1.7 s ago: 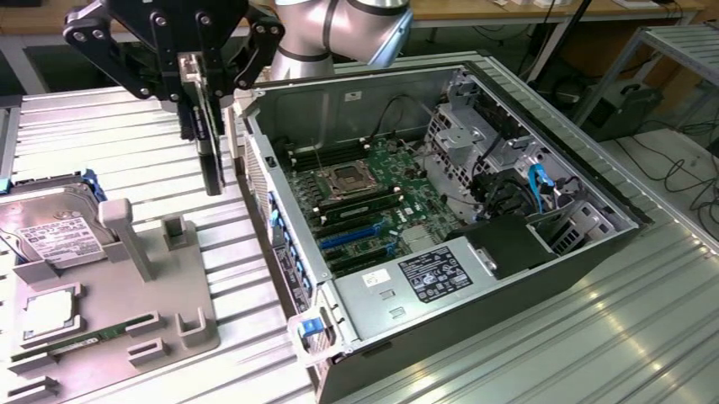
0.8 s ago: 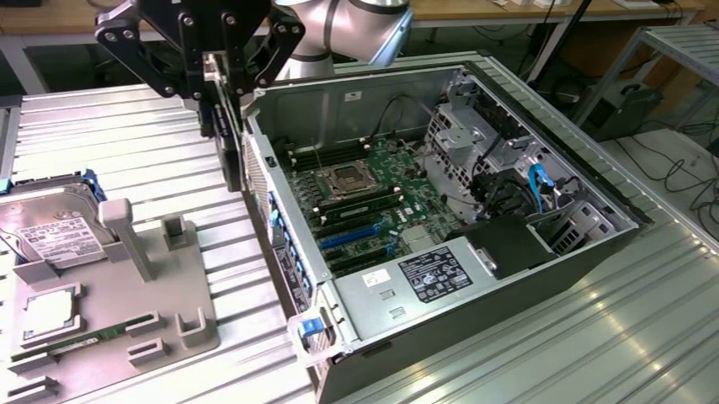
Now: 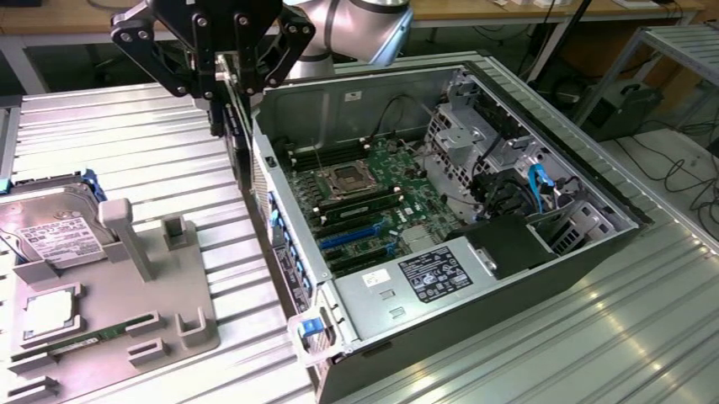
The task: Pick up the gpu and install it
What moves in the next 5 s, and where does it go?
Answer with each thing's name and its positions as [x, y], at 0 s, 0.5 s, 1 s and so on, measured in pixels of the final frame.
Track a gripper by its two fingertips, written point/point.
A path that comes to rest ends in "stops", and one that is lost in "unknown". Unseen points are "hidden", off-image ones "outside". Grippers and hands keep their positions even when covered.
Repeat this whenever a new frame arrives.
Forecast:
graphics card: [238, 122] [246, 122] [252, 121] [257, 120] [263, 120] [267, 119] [272, 119] [277, 119] [282, 118] [288, 118] [295, 118]
gripper: [244, 128]/[224, 131] [251, 128]/[231, 131] [257, 127]/[237, 130] [262, 127]/[242, 130] [267, 127]/[247, 129] [271, 127]/[251, 129] [275, 126]/[256, 129] [281, 126]/[262, 129] [286, 126]/[267, 129] [291, 125]/[272, 128] [295, 125]/[277, 128]

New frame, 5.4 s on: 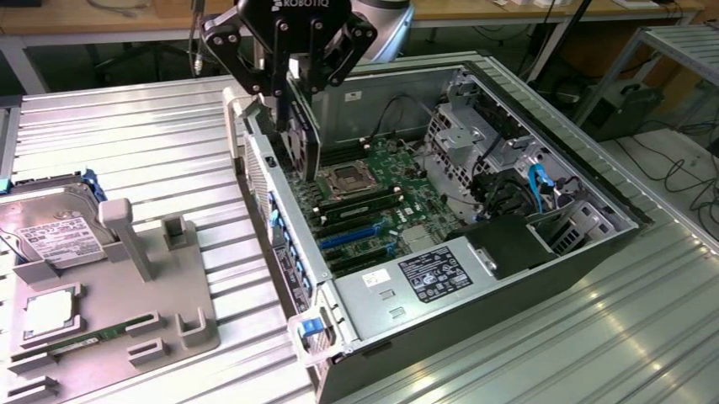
graphics card: [300, 117] [303, 117] [308, 116] [314, 116] [320, 116] [326, 115] [331, 115] [336, 115] [342, 114] [349, 113] [356, 113]
gripper: [300, 124]/[282, 127] [305, 124]/[287, 126] [309, 124]/[291, 126] [315, 123]/[297, 126] [321, 123]/[304, 125] [326, 122]/[308, 125] [332, 122]/[315, 124] [337, 121]/[320, 124] [341, 121]/[324, 124] [346, 121]/[330, 123] [354, 120]/[338, 122]

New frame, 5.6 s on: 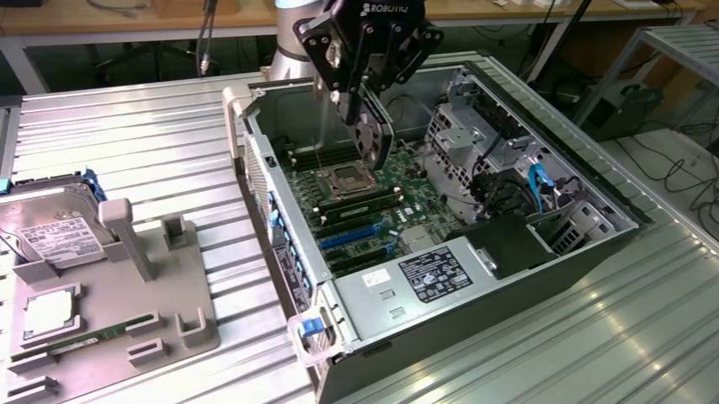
graphics card: [364, 112] [369, 112] [376, 111] [383, 110] [390, 110] [395, 109] [402, 109] [411, 108] [425, 106] [439, 105] [448, 104]
gripper: [364, 118]/[348, 121] [370, 118]/[354, 120] [375, 117]/[360, 119] [381, 117]/[366, 119] [388, 116]/[373, 118] [394, 116]/[380, 118] [399, 116]/[384, 118] [409, 115]/[395, 117] [423, 114]/[410, 116] [437, 113]/[425, 115] [448, 112]/[436, 114]

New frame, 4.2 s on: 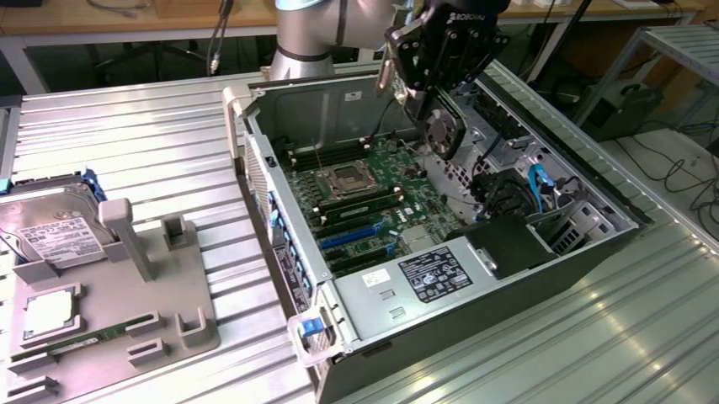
graphics card: [433, 105] [444, 105] [449, 104] [449, 104] [449, 104] [448, 104] [447, 104] [446, 104] stops
gripper: [429, 113]/[416, 116] [443, 113]/[430, 115] [449, 112]/[436, 114] stops

